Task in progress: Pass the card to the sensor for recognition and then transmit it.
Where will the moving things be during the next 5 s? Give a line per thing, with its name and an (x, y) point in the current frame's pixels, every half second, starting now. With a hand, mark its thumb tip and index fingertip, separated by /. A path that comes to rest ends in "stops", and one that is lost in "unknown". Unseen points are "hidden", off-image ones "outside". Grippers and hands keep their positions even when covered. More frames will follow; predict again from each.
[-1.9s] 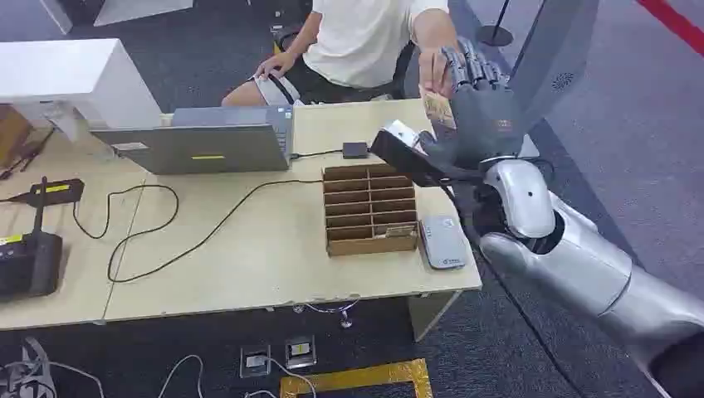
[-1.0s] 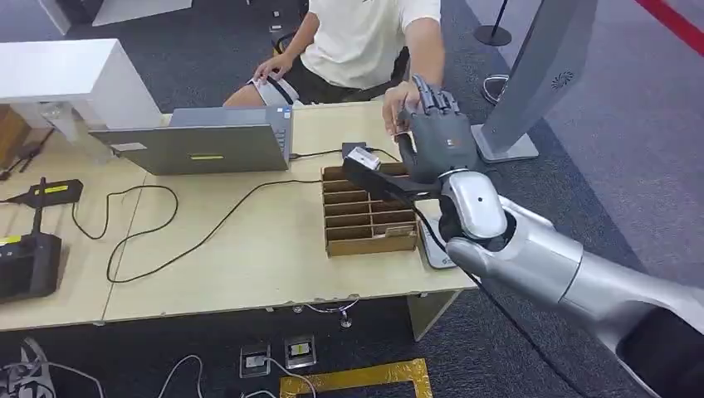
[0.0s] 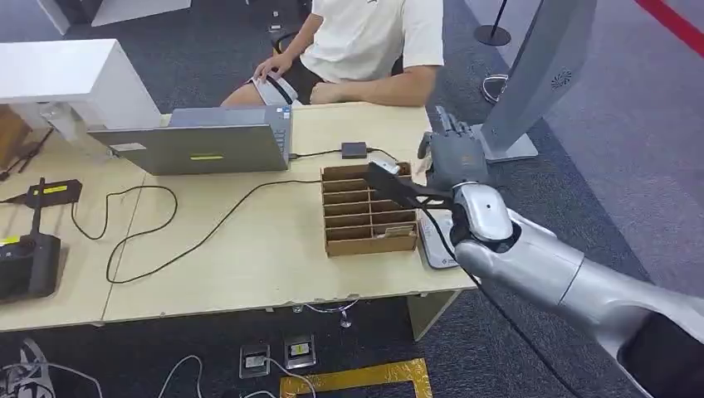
tan printed card: (428, 163) (454, 186) (458, 212) (456, 225) hidden hidden hidden hidden hidden (453, 147) (421, 125)
grey five-fingered robot hand: (428, 163)/(420, 155) (454, 187)/(446, 180) (459, 212)/(453, 205) (458, 229)/(451, 222) (453, 236)/(447, 231) (451, 242)/(444, 239) (450, 242)/(443, 239) (453, 241)/(446, 238) (460, 193)/(455, 185) (453, 148)/(449, 138) (421, 126)/(415, 116)
human hand on the left: (275, 76)/(260, 80) (284, 71)/(270, 74) (313, 61)/(301, 65) (319, 54)/(308, 57) (312, 62)/(303, 65) (271, 64)/(263, 69) (233, 75)/(218, 77) (230, 61)/(220, 65) (234, 54)/(226, 59) stops
human hand on the right: (315, 97)/(311, 103) (317, 98)/(312, 104) (325, 97)/(320, 104) (327, 97)/(322, 104) (367, 93)/(363, 100) (327, 97)/(321, 104) (289, 97)/(286, 106) (282, 95)/(280, 105) (282, 88)/(283, 99) (302, 90)/(312, 104) (354, 107)/(379, 124)

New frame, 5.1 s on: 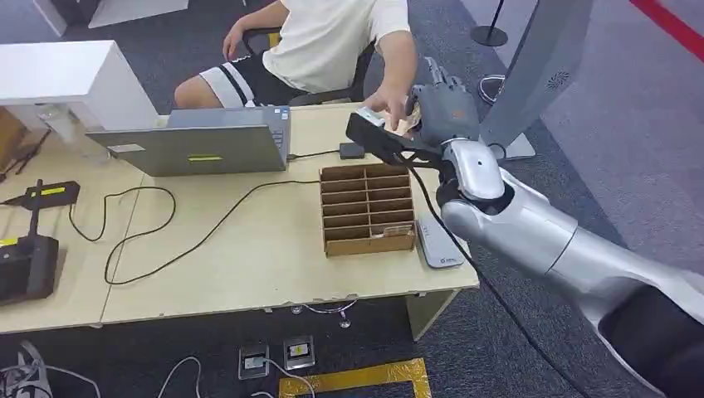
tan printed card: (415, 121) (376, 126) (337, 131) (318, 133) stops
grey five-fingered robot hand: (415, 122)/(408, 112) (407, 128)/(403, 93) (399, 134)/(398, 74) (378, 170)/(376, 97) (371, 209)/(368, 143) (374, 228)/(374, 169) (382, 233)/(390, 181) (384, 235)/(392, 186) (379, 241)/(386, 195) stops
human hand on the right: (364, 110)/(393, 128) (344, 117)/(363, 132) (324, 124)/(334, 137) (307, 123)/(312, 134) stops

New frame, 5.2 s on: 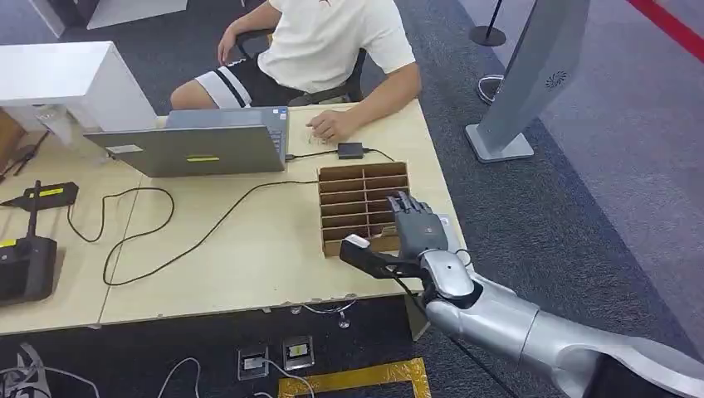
tan printed card: (398, 232) (396, 231) (394, 234) (394, 229) (392, 188) (391, 147) (387, 149) (382, 163) (376, 166) (370, 163) (410, 202)
grey five-fingered robot hand: (382, 244)/(389, 198) (389, 240)/(389, 219) (391, 240)/(387, 229) (394, 233)/(391, 219) (392, 195)/(390, 175) (391, 157)/(389, 132) (420, 143)/(435, 100) (456, 134)/(491, 71) (546, 190)/(584, 132) (671, 288)/(702, 253) outside
human hand on the right: (307, 124)/(315, 135) (307, 124)/(315, 135) (308, 125)/(315, 135) (351, 102)/(356, 117) (361, 113)/(370, 122) (372, 123)/(384, 127) (374, 141)/(386, 144) (374, 160)/(384, 164) (374, 162)/(383, 170) (375, 154)/(382, 165) (415, 193)/(425, 197)

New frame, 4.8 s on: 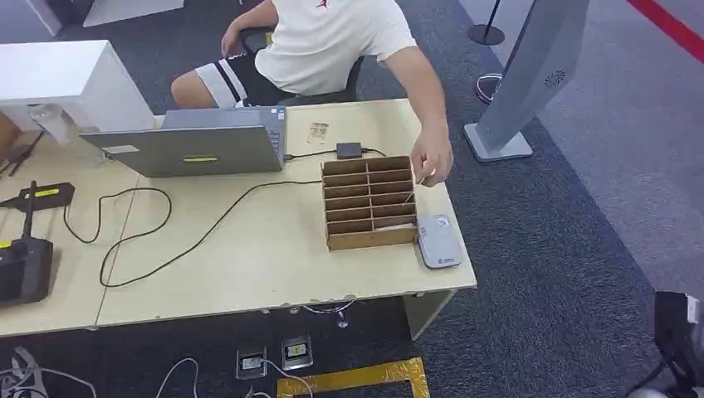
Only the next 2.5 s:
tan printed card: (415, 191) (404, 218) (401, 225) stops
human hand on the right: (418, 179)/(426, 184) (410, 213)/(424, 217) (398, 231)/(417, 230) (345, 174)/(357, 178) (293, 117)/(297, 126) (276, 99)/(273, 107)

